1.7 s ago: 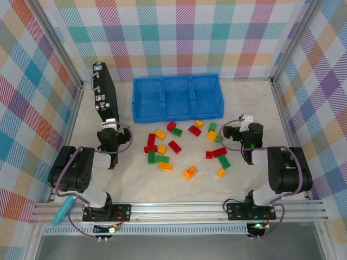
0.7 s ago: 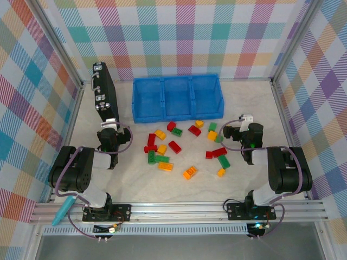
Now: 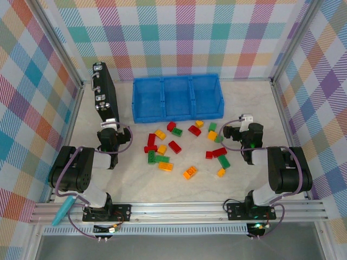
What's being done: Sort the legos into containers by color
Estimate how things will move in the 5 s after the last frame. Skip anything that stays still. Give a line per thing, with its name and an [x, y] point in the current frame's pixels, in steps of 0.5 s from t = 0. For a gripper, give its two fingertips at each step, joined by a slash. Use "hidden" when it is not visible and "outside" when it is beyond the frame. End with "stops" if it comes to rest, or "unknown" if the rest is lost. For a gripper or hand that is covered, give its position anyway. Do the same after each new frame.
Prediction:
robot's left gripper: [107, 130]/[125, 127] [103, 87]/[124, 85] [103, 85]/[126, 88] [98, 90]/[122, 93] [98, 90]/[122, 93] [100, 89]/[123, 92] [100, 89]/[123, 92] [99, 88]/[123, 92] [100, 94]/[123, 98] [101, 101]/[124, 104] [109, 120]/[130, 120]
robot's right gripper: [227, 125]/[245, 124] [234, 108]/[253, 110] [225, 141]/[241, 148] [219, 158]/[236, 164] [217, 163]/[234, 167] [220, 166]/[231, 167] [221, 165]/[227, 166] [216, 133]/[222, 133] [195, 101]/[201, 100] [201, 92]/[206, 92] [201, 102]/[206, 102]

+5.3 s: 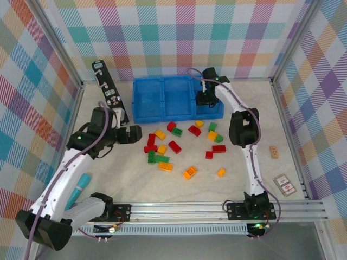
long red brick: [151, 149] [151, 149] [151, 149] [150, 149] [150, 149] hidden hidden hidden [145, 155] hidden [147, 103]
long green brick: [151, 157] [151, 157] [151, 157] [151, 157] [151, 158] [151, 158] [151, 158] [151, 158] [150, 163] stops
robot's left gripper: [119, 133]/[138, 132] [131, 141]/[150, 139] [137, 148]/[155, 148] [139, 147]/[157, 146] [142, 147]/[159, 145] [144, 147]/[160, 145] [145, 148]/[159, 145] [145, 149]/[158, 146] [142, 151]/[154, 150] [140, 122]/[153, 121] [137, 102]/[149, 101]
robot's right gripper: [199, 103]/[207, 103] [198, 101]/[209, 101] [198, 100]/[210, 99] [202, 109]/[215, 109] [206, 115]/[219, 114] [206, 117]/[220, 116] [207, 117]/[220, 116] [207, 117]/[221, 116] [208, 117]/[222, 116] [212, 128]/[226, 127] [217, 129]/[230, 132]

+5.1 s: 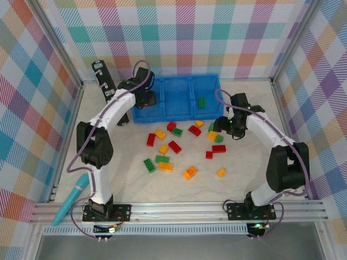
rounded green brick: [219, 139] [219, 139] [219, 139] [221, 139] [225, 141] [229, 142] hidden hidden hidden [212, 110] [212, 110]
robot's left gripper: [139, 102]/[150, 100] [142, 101]/[154, 99] [141, 99]/[155, 98] [140, 96]/[155, 94] [138, 96]/[154, 94] [137, 96]/[154, 94] [130, 97]/[148, 96] [119, 108]/[138, 107] [132, 148]/[151, 152] [150, 161]/[168, 166] [156, 164]/[174, 169]
robot's right gripper: [217, 130]/[229, 133] [216, 135]/[227, 139] [215, 137]/[225, 141] [216, 137]/[224, 140] [221, 143]/[231, 147] [225, 144]/[230, 146] [226, 133]/[231, 134] [212, 101]/[216, 101] [206, 98]/[210, 98] [204, 106]/[214, 105] [207, 103]/[218, 103]

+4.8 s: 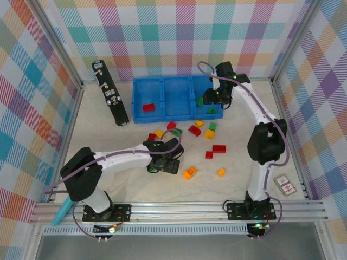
long green brick: [150, 165] [144, 163] stops
long yellow brick: [190, 173] [190, 173] [190, 173] [190, 173] [190, 173] [190, 173] [190, 173] [191, 174] [195, 162] [195, 143] [185, 119]
robot's left gripper: [155, 163]/[173, 167] [158, 166]/[174, 170] [161, 166]/[174, 169] [159, 147]/[171, 150] [165, 96]/[177, 98] [167, 91]/[177, 93] [171, 93]/[183, 95] [169, 92]/[184, 95] [151, 68]/[169, 73] [123, 112]/[142, 116] [118, 138]/[137, 141]
robot's right gripper: [206, 102]/[216, 101] [208, 113]/[219, 113] [204, 134]/[215, 135] [197, 161]/[210, 162] [196, 163]/[209, 172] [187, 166]/[201, 176] [186, 168]/[198, 177] [187, 171]/[196, 178] [192, 169]/[197, 172] [193, 126]/[200, 126] [179, 102]/[185, 100]

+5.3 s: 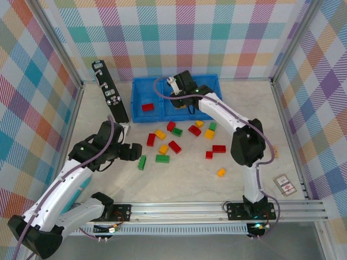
robot's left gripper: [119, 146]/[138, 149] [133, 147]/[151, 151] [147, 146]/[162, 151] [155, 146]/[167, 150] [161, 148]/[169, 151] [162, 148]/[168, 150] [164, 136]/[169, 138] [174, 101]/[180, 103] [174, 90]/[179, 91] [173, 92]/[178, 93] [170, 93]/[179, 94]
robot's right gripper: [174, 99]/[179, 96] [173, 107]/[178, 104] [171, 105]/[179, 100] [183, 94]/[195, 87] [211, 114]/[226, 111] [217, 126]/[232, 129] [213, 127]/[225, 131] [211, 124]/[220, 127] [210, 126]/[219, 130] [209, 124]/[217, 126] [211, 124]/[216, 125]

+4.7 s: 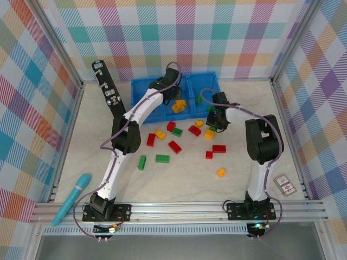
long red brick: [151, 140] [151, 140] [151, 140] [151, 140] [151, 140] [151, 140] hidden [151, 140] hidden hidden [151, 100]
square green brick: [213, 127] [214, 128] [217, 110] [208, 97] [202, 94] [200, 96] [198, 109] stops
robot's left gripper: [171, 93]/[177, 94] [170, 93]/[180, 94] [161, 87]/[173, 88] [135, 119]/[150, 121] [130, 143]/[144, 144] [137, 142]/[151, 143] [142, 141]/[155, 142] [149, 141]/[154, 142] [150, 136]/[155, 136] [153, 109]/[158, 110] [152, 97]/[157, 97]
robot's right gripper: [210, 124]/[216, 125] [212, 124]/[217, 125] [213, 105]/[219, 106] [203, 86]/[208, 86] [197, 89]/[203, 89] [196, 91]/[202, 92] [196, 95]/[205, 95] [203, 94]/[214, 93] [219, 134]/[232, 136] [203, 154]/[215, 153] [206, 159]/[219, 157]

